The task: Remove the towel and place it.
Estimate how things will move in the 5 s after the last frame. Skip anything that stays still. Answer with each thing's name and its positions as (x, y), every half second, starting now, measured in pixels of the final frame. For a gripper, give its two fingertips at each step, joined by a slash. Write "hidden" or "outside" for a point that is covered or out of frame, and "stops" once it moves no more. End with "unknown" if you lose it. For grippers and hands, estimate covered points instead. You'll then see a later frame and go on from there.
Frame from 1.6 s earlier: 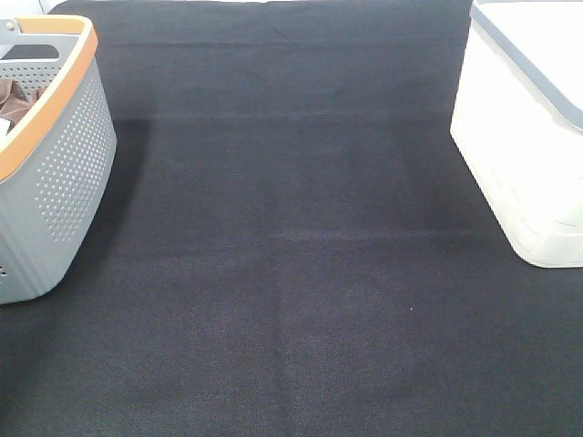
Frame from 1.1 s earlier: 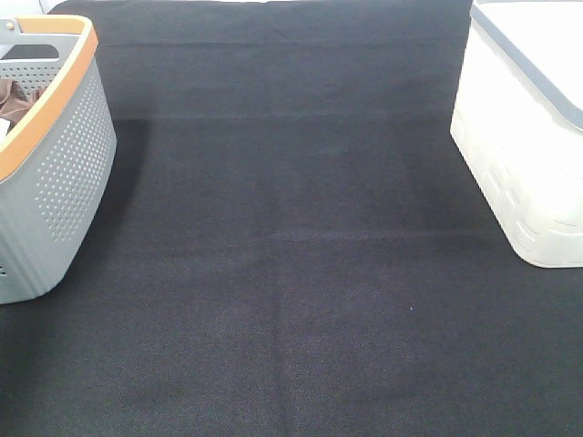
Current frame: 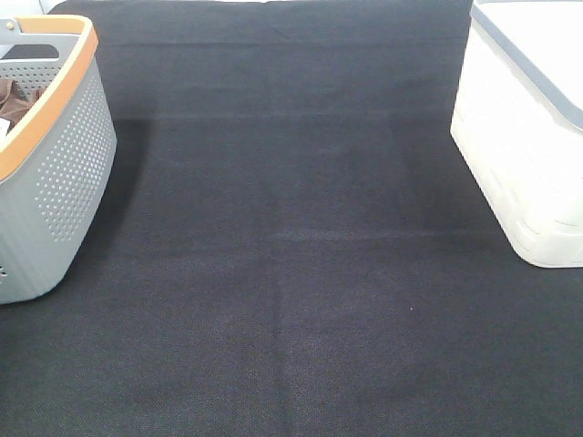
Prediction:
brown towel with white tag: (11, 109) (11, 109) (11, 109) (11, 109) (10, 107) (7, 70) (64, 59) (132, 49) (274, 28) (287, 41) (265, 39)
right gripper: outside outside outside outside outside outside outside outside outside (506, 153)/(508, 171) (409, 47)/(411, 64)

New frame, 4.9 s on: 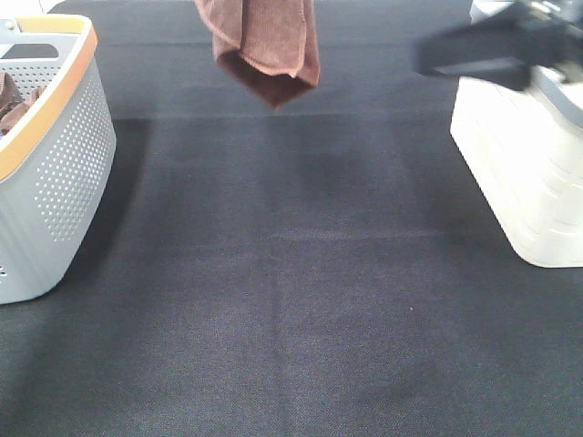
brown towel with white tag: (264, 38) (270, 46) (274, 43) (293, 44) (298, 56) (282, 74) (282, 81) (291, 65) (302, 60) (313, 81) (318, 108)
left gripper: outside outside outside outside outside outside outside outside outside (214, 63)/(220, 64) (220, 79)/(226, 79)
right gripper: (417, 49)/(420, 66) (356, 33)/(357, 48) (312, 31)/(311, 45) (308, 38)/(306, 50) (326, 59)/(327, 70) (366, 89)/(371, 97) outside outside outside (398, 83)/(404, 86) (404, 98)/(410, 100)

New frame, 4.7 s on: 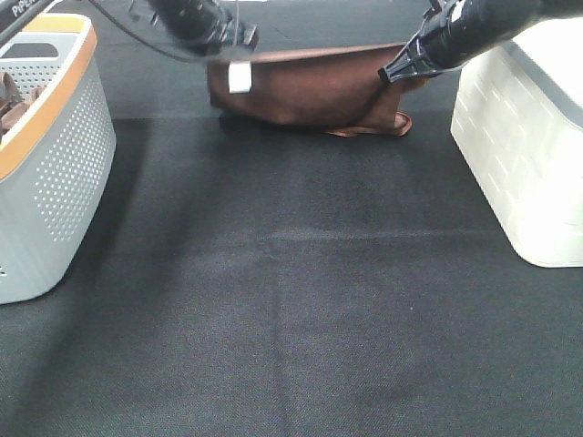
brown towel with white tag: (315, 91) (319, 117) (315, 125) (311, 134) (309, 150) (305, 171) (300, 194) (298, 220) (297, 234) stops
left gripper: (214, 63)/(220, 64) (223, 87)/(229, 87) (233, 90)/(239, 90) (234, 105)/(240, 105) (217, 143)/(224, 145) (190, 189)/(198, 191) (167, 232)/(181, 234) (152, 245)/(186, 254) (131, 176)/(182, 191) (116, 115)/(169, 127) outside
right gripper: (398, 83)/(404, 86) (407, 105)/(413, 107) (398, 124)/(405, 125) (395, 146)/(403, 147) (406, 175)/(413, 175) (415, 213)/(422, 213) (412, 245)/(433, 240) (407, 266)/(449, 257) (418, 220)/(472, 213) (472, 178)/(513, 180) (550, 199)/(565, 216)

